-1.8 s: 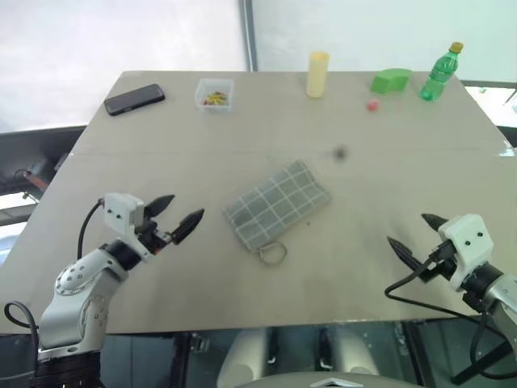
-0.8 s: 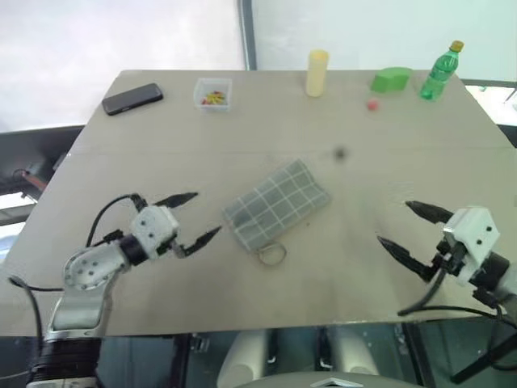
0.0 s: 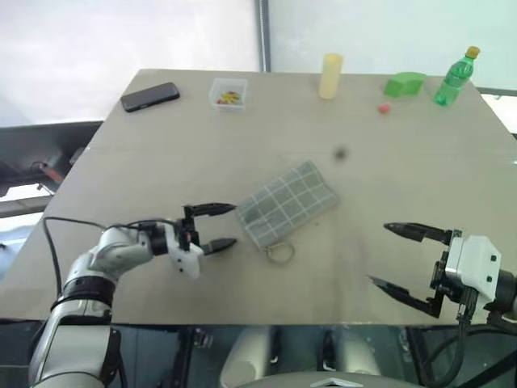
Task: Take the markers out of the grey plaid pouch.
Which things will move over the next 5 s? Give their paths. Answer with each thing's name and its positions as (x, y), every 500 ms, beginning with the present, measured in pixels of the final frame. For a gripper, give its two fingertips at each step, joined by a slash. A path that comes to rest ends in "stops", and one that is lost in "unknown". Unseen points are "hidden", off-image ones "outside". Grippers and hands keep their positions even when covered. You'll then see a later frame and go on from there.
grey plaid pouch: (287, 205) (292, 202) (314, 192) (327, 190) (327, 197) (329, 196) (325, 204) (325, 204) (326, 203) (328, 205) (333, 208)
left gripper: (237, 207)/(237, 240) (271, 215)/(265, 230) (276, 198)/(276, 205) (281, 197)/(283, 200) (283, 217)/(285, 221) (285, 216)/(287, 220) (284, 224)/(287, 227) (284, 222)/(287, 225) (285, 221)/(287, 225) (287, 223)/(290, 225) (292, 226)/(295, 229)
right gripper: (383, 226)/(368, 276) (381, 225)/(363, 274) (369, 202)/(346, 247) (344, 192)/(321, 228) (303, 204)/(295, 217) (304, 209)/(302, 213) (392, 175)/(391, 179) (328, 212)/(318, 225) (295, 220)/(291, 227) (357, 192)/(356, 196) (392, 183)/(391, 186)

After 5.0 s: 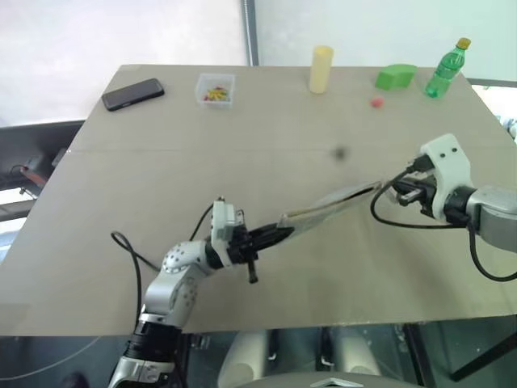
grey plaid pouch: (333, 208) (336, 210) (337, 213) (337, 215) (337, 217) (334, 217) (331, 223) (329, 225) (328, 223) stops
black marker with red cap: hidden hidden hidden hidden hidden (338, 217) (334, 224) (334, 224) (337, 219) (339, 215) (341, 194)
left gripper: (292, 226)/(295, 229) (296, 221)/(299, 224) (300, 220)/(303, 222) (299, 222)/(301, 224) (298, 223)/(300, 226) (296, 224)/(297, 227) (292, 229)/(294, 231) (290, 230)/(293, 232) (289, 228)/(291, 230) (289, 227)/(290, 229) (286, 222)/(288, 225)
right gripper: (392, 183)/(391, 186) (427, 193)/(411, 205) (351, 189)/(349, 193) (342, 197)/(340, 207) (332, 205)/(332, 220) (324, 209)/(325, 229) (323, 212)/(325, 230) (325, 213)/(326, 228) (328, 212)/(328, 224) (331, 212)/(331, 219) (335, 190)/(336, 199)

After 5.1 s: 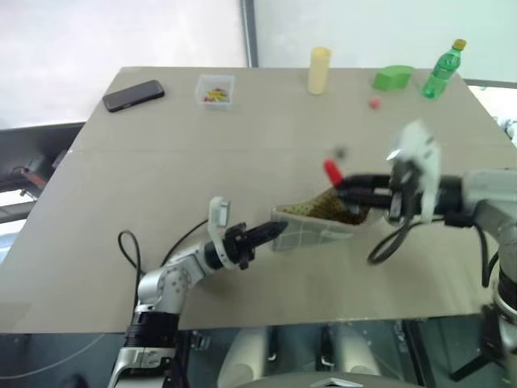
grey plaid pouch: (327, 219) (329, 217) (329, 218) (329, 220) (329, 221) (321, 210) (320, 211) (322, 205) (306, 191) (293, 188) (238, 177)
black marker with red cap: (342, 187) (423, 175) (414, 192) (414, 192) (413, 192) (410, 195) stops
green marker: hidden hidden hidden hidden hidden hidden (331, 217) (335, 208) (381, 206) (395, 212) (394, 211)
left gripper: (285, 221)/(288, 224) (287, 223)/(289, 226) (285, 225)/(288, 227) (287, 225)/(289, 228) (288, 229)/(290, 232) (283, 225)/(285, 228) (280, 225)/(282, 228) (282, 212)/(284, 215) (267, 196)/(269, 199) (255, 195)/(258, 197) (195, 182)/(199, 184)
right gripper: (336, 183)/(337, 192) (415, 170)/(414, 174) (423, 162)/(405, 175) (359, 198)/(346, 221) (333, 210)/(330, 225) (309, 212)/(310, 225) (319, 211)/(320, 220) (334, 209)/(331, 217) (385, 213)/(378, 221) (400, 211)/(394, 219) (402, 176)/(380, 208)

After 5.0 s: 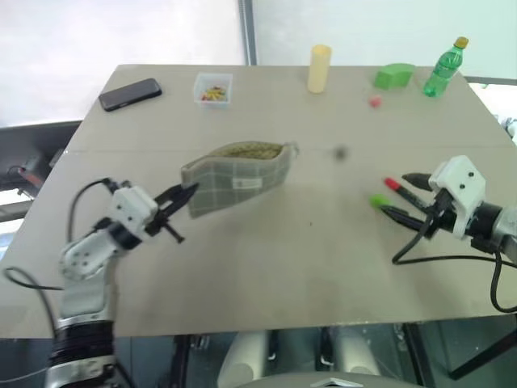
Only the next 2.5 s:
grey plaid pouch: (238, 177) (220, 205) (215, 206) (212, 207) (212, 207) (212, 202)
left gripper: (195, 182)/(199, 184) (164, 213)/(189, 227) (156, 236)/(180, 258) (160, 250)/(181, 274) (178, 245)/(189, 247) (180, 219)/(185, 219)
right gripper: (402, 176)/(380, 208) (368, 206)/(349, 237) (404, 219)/(382, 252) (418, 226)/(397, 262) (414, 223)/(392, 260) (412, 228)/(391, 264)

